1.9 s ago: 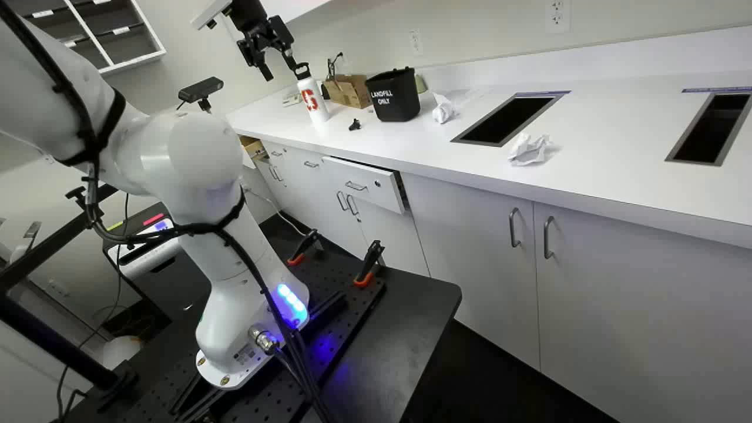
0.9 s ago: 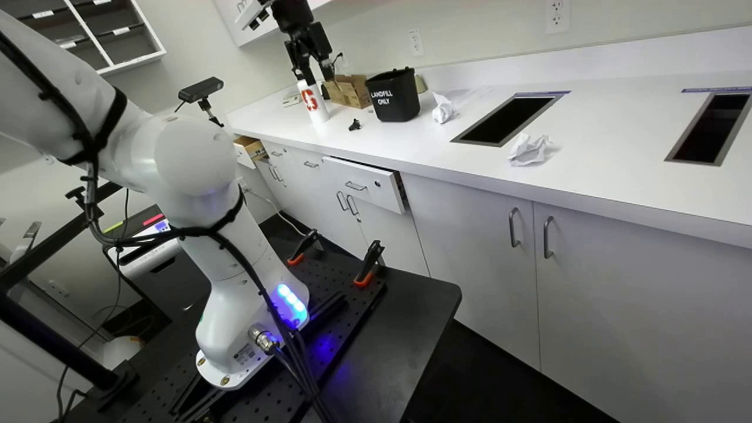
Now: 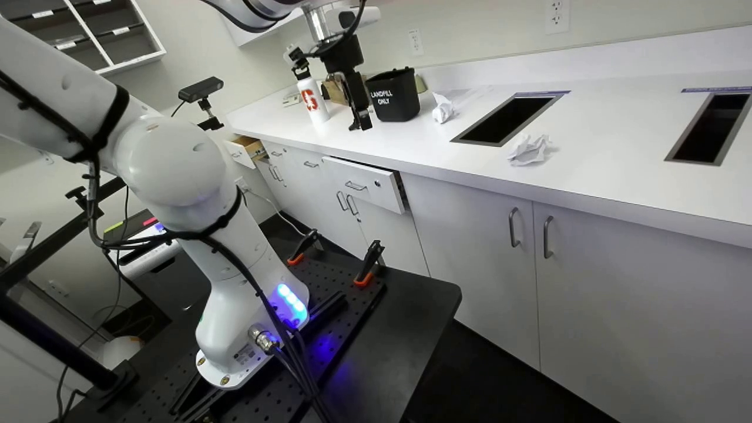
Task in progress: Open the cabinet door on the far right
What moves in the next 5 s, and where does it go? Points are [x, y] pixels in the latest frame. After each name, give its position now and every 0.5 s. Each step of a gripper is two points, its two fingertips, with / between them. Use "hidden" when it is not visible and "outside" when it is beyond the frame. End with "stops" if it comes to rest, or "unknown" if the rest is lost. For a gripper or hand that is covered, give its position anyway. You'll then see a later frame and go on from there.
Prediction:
gripper: [368, 128]/[361, 122] [390, 145]/[388, 131] [437, 201]/[451, 170] [441, 217]/[461, 184] [454, 234]/[488, 202] [485, 263]/[537, 241] [489, 262]/[541, 250] [490, 253]/[543, 249] [496, 242]/[545, 248] [505, 237]/[550, 248] [522, 235]/[567, 245]

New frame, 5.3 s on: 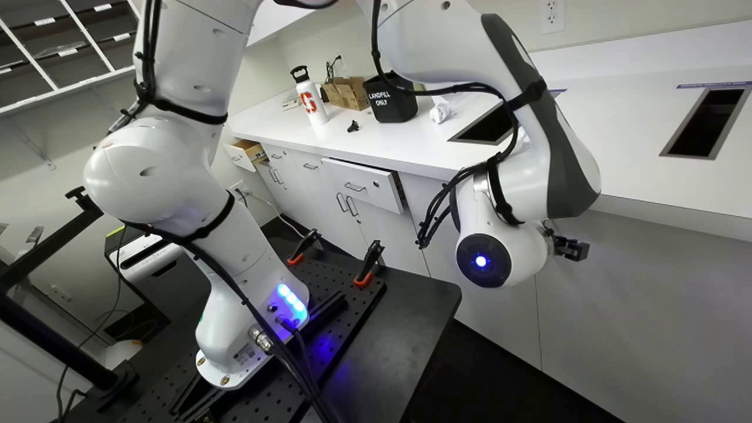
white cabinet door with metal handle: [649, 321] [649, 321] [649, 323] [652, 333] [657, 347] [672, 363] [694, 377] [714, 388] hidden hidden hidden
gripper: [525, 235]/[570, 246] [537, 238]/[558, 243] [538, 239]/[543, 240] [531, 257]/[535, 257] [523, 299]/[528, 300] [528, 337]/[534, 338] [530, 340]/[536, 342] outside outside outside outside

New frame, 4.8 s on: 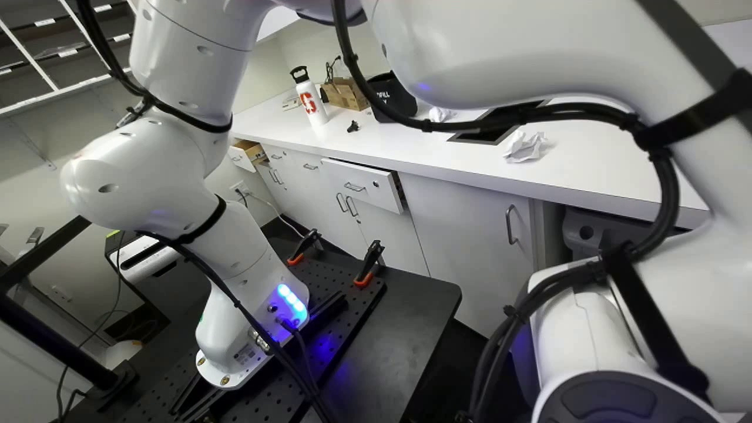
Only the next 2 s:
gripper: outside outside outside [607, 332]/[652, 246] [562, 283]/[590, 201]

